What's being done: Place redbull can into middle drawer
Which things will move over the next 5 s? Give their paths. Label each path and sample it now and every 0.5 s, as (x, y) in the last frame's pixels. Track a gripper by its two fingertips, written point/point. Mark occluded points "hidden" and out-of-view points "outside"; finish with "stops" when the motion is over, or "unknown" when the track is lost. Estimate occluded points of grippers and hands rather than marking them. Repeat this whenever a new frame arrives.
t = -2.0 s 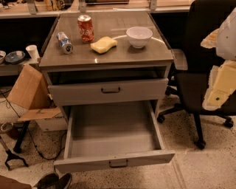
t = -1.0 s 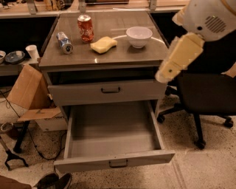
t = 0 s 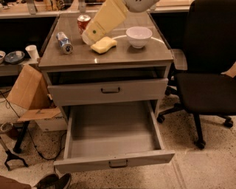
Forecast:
robot gripper with yellow fingers: (86, 41)/(114, 0) (82, 44)/(108, 10) (77, 48)/(101, 21) (71, 47)/(93, 26) (60, 37)/(82, 20) (53, 24)/(77, 13) (47, 22)/(76, 14) (45, 28)/(76, 20) (47, 34)/(77, 27) (47, 35)/(78, 28) (45, 37)/(77, 30)

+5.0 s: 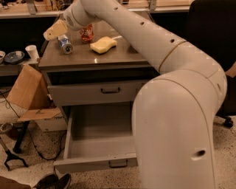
blue and silver Red Bull can: (65, 43) (65, 43) (65, 43) (65, 43) (65, 43) (63, 43) (59, 44) (60, 41) (64, 31) (68, 21) (72, 17)
robot gripper with yellow fingers: (45, 37)/(77, 30) (48, 40)/(77, 34) (50, 44)/(77, 38) (50, 46)/(77, 40) (50, 47)/(76, 41) (51, 49)/(73, 43) (56, 48)/(63, 43) (58, 46)/(65, 40) (62, 38)/(69, 31) (68, 27)/(75, 21) (75, 24)/(81, 18)

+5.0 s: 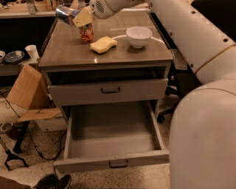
blue and silver Red Bull can: (72, 17) (76, 25) (84, 38) (94, 52) (105, 70) (116, 91) (127, 111) (127, 113) (127, 114) (127, 114) (127, 111)
robot gripper with yellow fingers: (75, 24)/(81, 18) (80, 31)/(86, 25) (89, 44)/(94, 37) (100, 60)/(104, 53) (110, 77)/(114, 71) (119, 95)/(123, 90) (129, 114)/(133, 109) (128, 115)/(132, 110) (127, 116)/(132, 111) (126, 115)/(132, 111) (126, 113)/(132, 109)

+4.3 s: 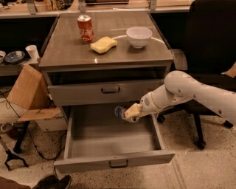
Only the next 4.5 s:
blue and silver Red Bull can: (126, 114) (127, 112) (128, 110) (128, 109) (129, 110) (131, 114) (132, 119) (133, 122) (133, 123) (133, 127)
robot gripper with yellow fingers: (126, 116)/(132, 112) (126, 114)/(132, 110) (126, 111)/(133, 108) (126, 109)/(133, 107) (126, 110)/(134, 109) (128, 115)/(136, 113) (129, 119)/(137, 117) (130, 123)/(138, 120) (129, 124)/(138, 122) (127, 124)/(142, 124)

